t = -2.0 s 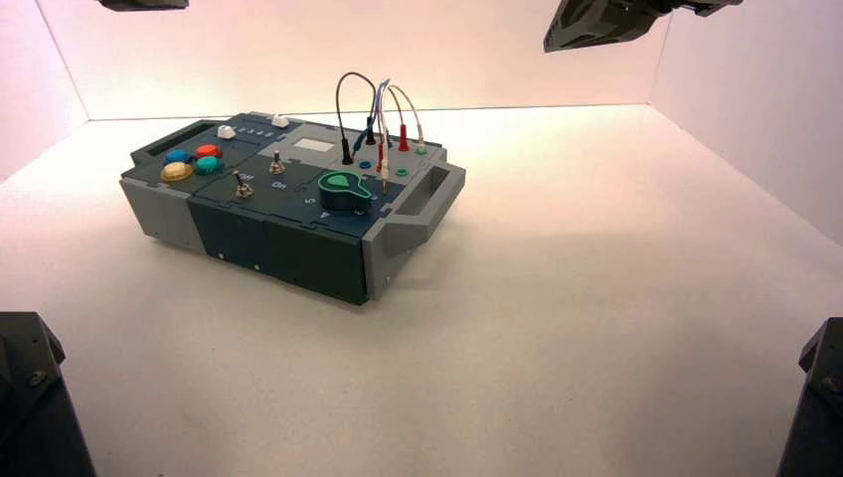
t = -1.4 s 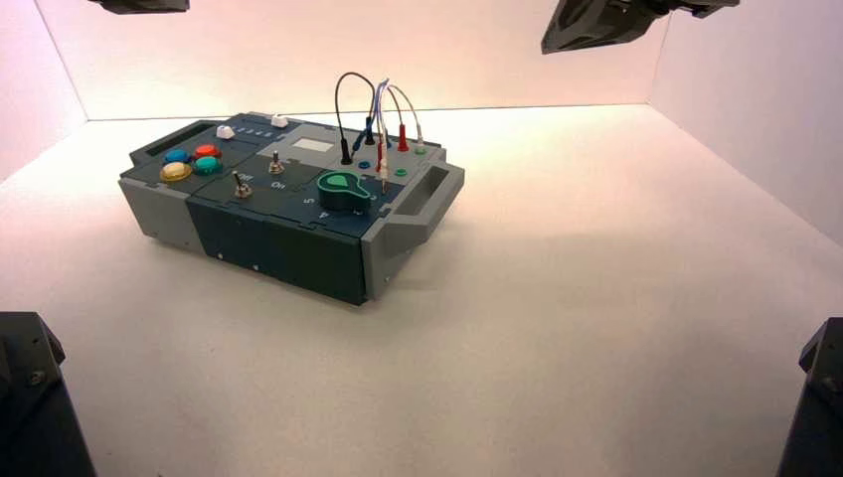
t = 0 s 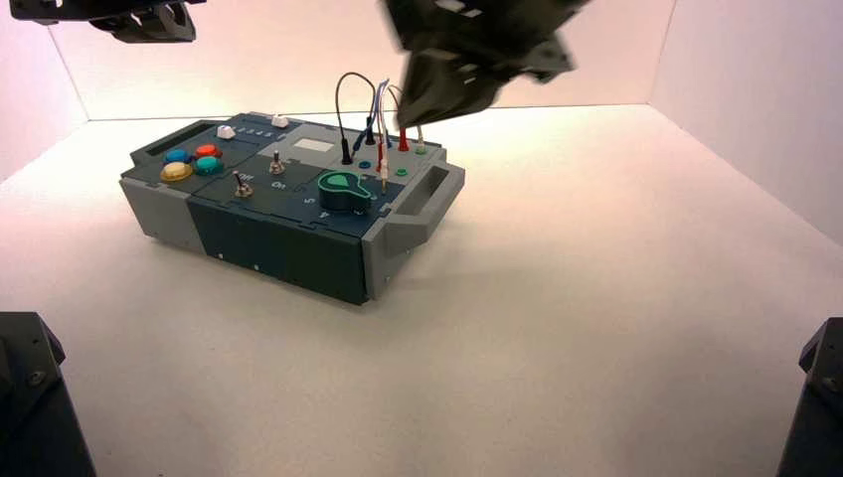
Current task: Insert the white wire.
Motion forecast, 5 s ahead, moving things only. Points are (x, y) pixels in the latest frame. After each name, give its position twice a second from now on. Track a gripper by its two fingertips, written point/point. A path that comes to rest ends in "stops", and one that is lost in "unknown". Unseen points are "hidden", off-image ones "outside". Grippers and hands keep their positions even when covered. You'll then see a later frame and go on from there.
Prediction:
robot's right gripper: (408, 109)/(408, 109) (375, 115)/(376, 115) (355, 140)/(397, 140) (357, 139)/(415, 140) (374, 147)/(434, 146) (358, 154)/(417, 153) (351, 148)/(409, 145) (356, 144)/(413, 142) (359, 141)/(415, 139) (371, 145)/(400, 143) (385, 142)/(386, 142)

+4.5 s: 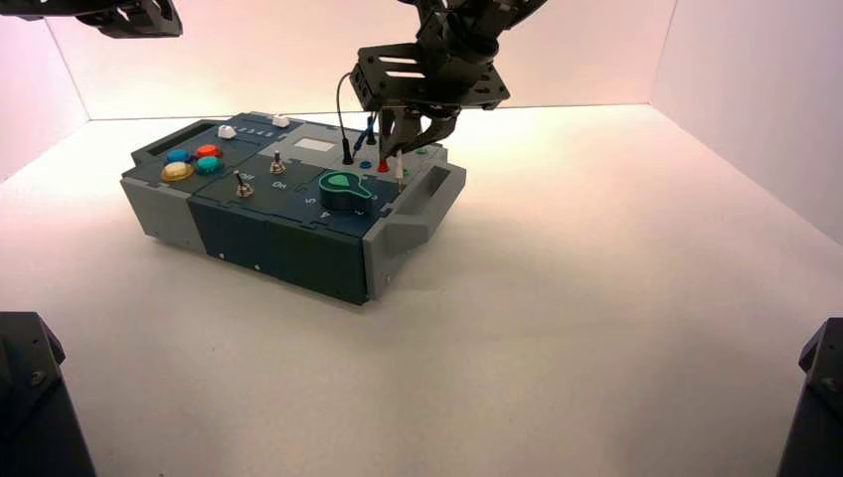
robot's right gripper: (371, 145)/(400, 143) (385, 142)/(386, 142) (390, 104)/(390, 104) (392, 110)/(394, 110) (382, 127)/(415, 125) (384, 141)/(428, 137) (383, 147)/(432, 142) (375, 155)/(424, 150) (396, 152)/(404, 152) (398, 150)/(402, 149) (394, 104)/(399, 103)

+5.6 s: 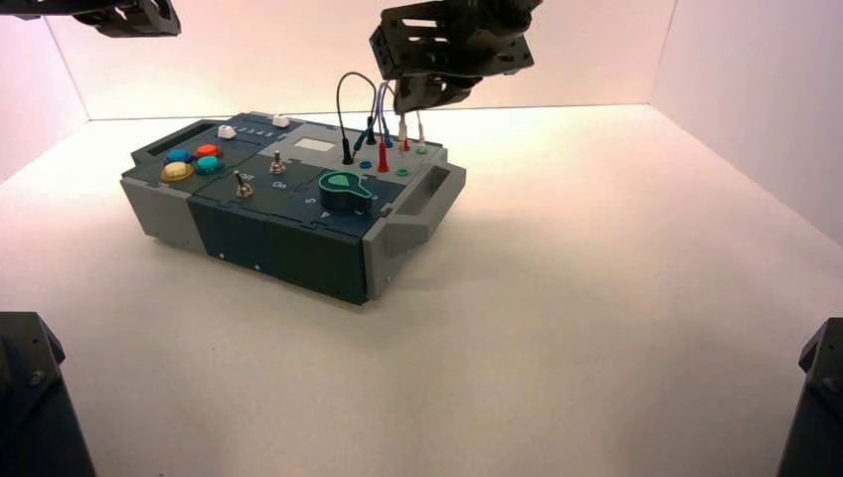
robot's right gripper: (396, 98)/(401, 98) (406, 109)/(411, 109) (394, 118)/(399, 118) (393, 121)/(398, 120) (392, 114)/(396, 113) (399, 118)/(403, 117) (399, 119)/(403, 118) stops

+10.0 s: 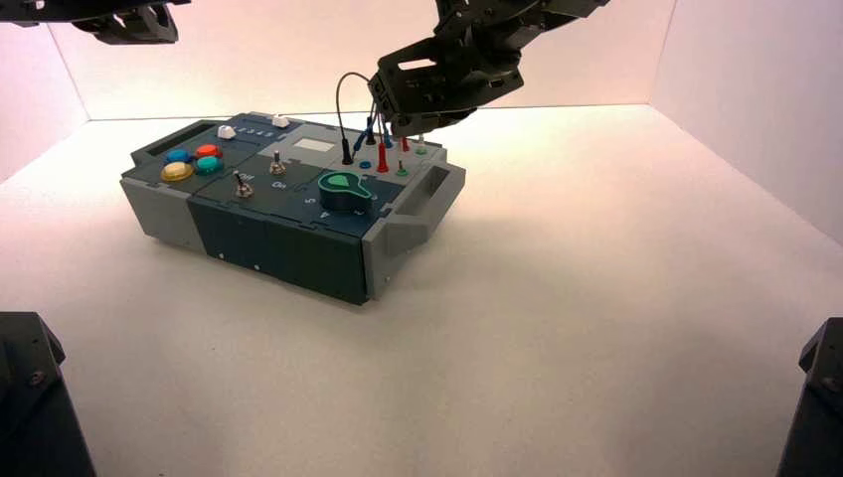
robot's right gripper: (395, 125)/(400, 124) (395, 125)/(400, 123) (400, 124)/(404, 123) (400, 125)/(404, 124) (399, 123)/(403, 122) (399, 121)/(403, 120) (399, 129)/(403, 128) (392, 132)/(396, 131) (394, 142)/(399, 141) stops

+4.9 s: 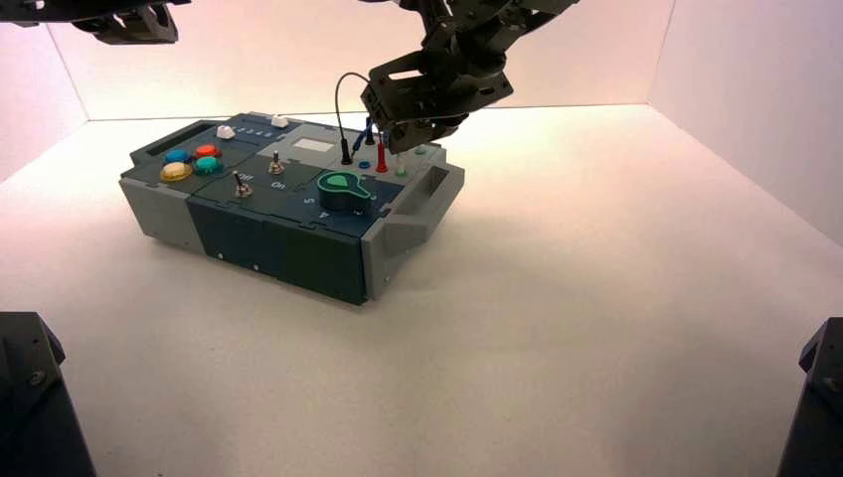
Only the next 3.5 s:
robot's right gripper: (390, 144)/(395, 143) (377, 153)/(409, 144) (373, 154)/(414, 142) (378, 132)/(418, 122) (384, 100)/(426, 92) (391, 99)/(433, 92) (419, 64)/(462, 59) (426, 66)/(469, 60)

